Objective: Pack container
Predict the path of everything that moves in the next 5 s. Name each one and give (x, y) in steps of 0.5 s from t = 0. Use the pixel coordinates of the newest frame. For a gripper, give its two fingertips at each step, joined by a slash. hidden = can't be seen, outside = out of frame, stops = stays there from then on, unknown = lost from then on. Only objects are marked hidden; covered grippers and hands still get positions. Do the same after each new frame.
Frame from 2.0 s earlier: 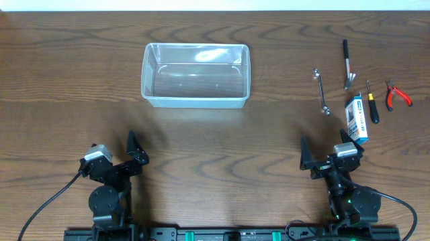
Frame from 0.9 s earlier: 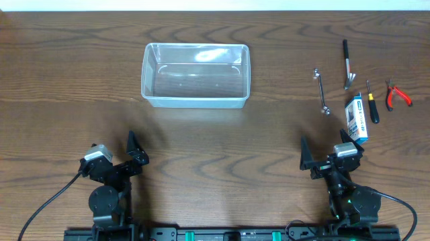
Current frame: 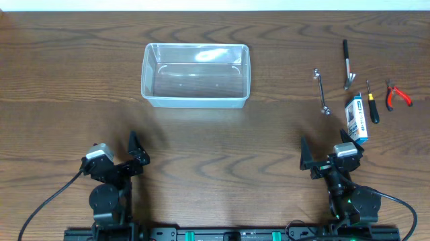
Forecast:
robot's left gripper: (101, 142)/(132, 132) (76, 74)/(116, 65) (104, 60)/(139, 53) (110, 62)/(144, 56) (122, 50)/(156, 50) (132, 62)/(155, 64) (140, 69)/(153, 70) (142, 69)/(153, 69) (146, 72)/(155, 72) (149, 74)/(152, 74) (151, 75)/(152, 75)

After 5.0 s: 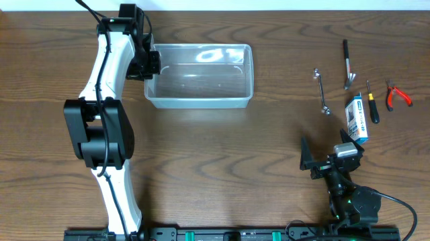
clear plastic container: (199, 76) (211, 76) (221, 78) (230, 79) (239, 81) (241, 81) stops
robot's left gripper: (151, 75)/(152, 75) (164, 76)/(165, 76) (175, 78)/(176, 78) (189, 79)/(189, 79) (192, 77)/(193, 77) (192, 77)/(193, 77) (192, 79)/(193, 79) (190, 81)/(201, 79) (187, 77)/(204, 76) (109, 43)/(132, 36) (50, 59)/(83, 41)

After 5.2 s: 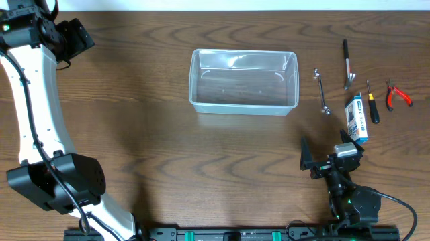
robot's right gripper: (303, 138)/(339, 130) (310, 131)/(349, 124) (320, 83)/(360, 78) (289, 52)/(323, 47) (292, 64)/(312, 63) (294, 83)/(306, 82) (295, 85)/(304, 84) (296, 83)/(302, 82) (290, 83)/(309, 80) (285, 80)/(309, 77) (330, 61)/(359, 61)

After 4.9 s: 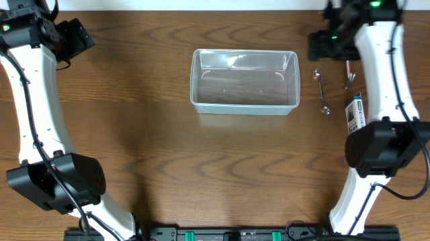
robot's right gripper: (312, 57)/(340, 57) (358, 66)/(387, 68) (348, 76)/(375, 76) (341, 83)/(366, 85) (336, 89)/(361, 91) (347, 63)/(375, 66) (343, 69)/(374, 72) (335, 83)/(364, 86) (336, 79)/(363, 82) (333, 84)/(359, 87) (338, 84)/(350, 86)

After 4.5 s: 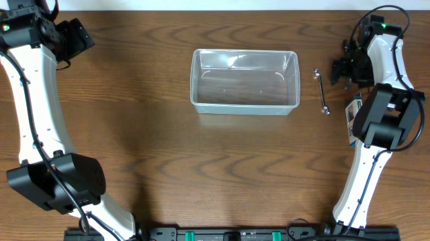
small black-handled hammer: (348, 64) (348, 64) (349, 62) (352, 52) (301, 48) (250, 43) (226, 53) (242, 84) (241, 89) (238, 92) (236, 93)
robot's right gripper: (333, 84)/(358, 87) (339, 84)/(350, 85) (343, 84)/(346, 85) (349, 70)/(352, 71) (333, 31)/(337, 31) (257, 42)/(260, 40) (247, 81)/(248, 79) (260, 102)/(262, 101) (260, 106)/(262, 104) (257, 109)/(264, 101) (257, 105)/(266, 96)

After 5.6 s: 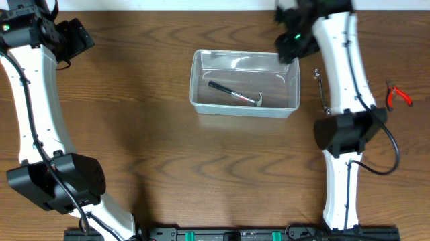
double-ended metal socket wrench: (321, 92) (321, 92) (321, 92) (321, 92) (321, 92) (325, 72) (331, 39) (315, 33) (263, 69) (261, 90) (260, 92)
robot's right gripper: (285, 56)/(304, 49) (323, 54)/(348, 52) (314, 81)/(331, 79) (309, 95)/(326, 93) (315, 93)/(328, 91) (324, 93)/(324, 93) (336, 50)/(336, 50) (285, 33)/(285, 33) (262, 73)/(262, 73) (259, 93)/(259, 93) (256, 98)/(260, 87)

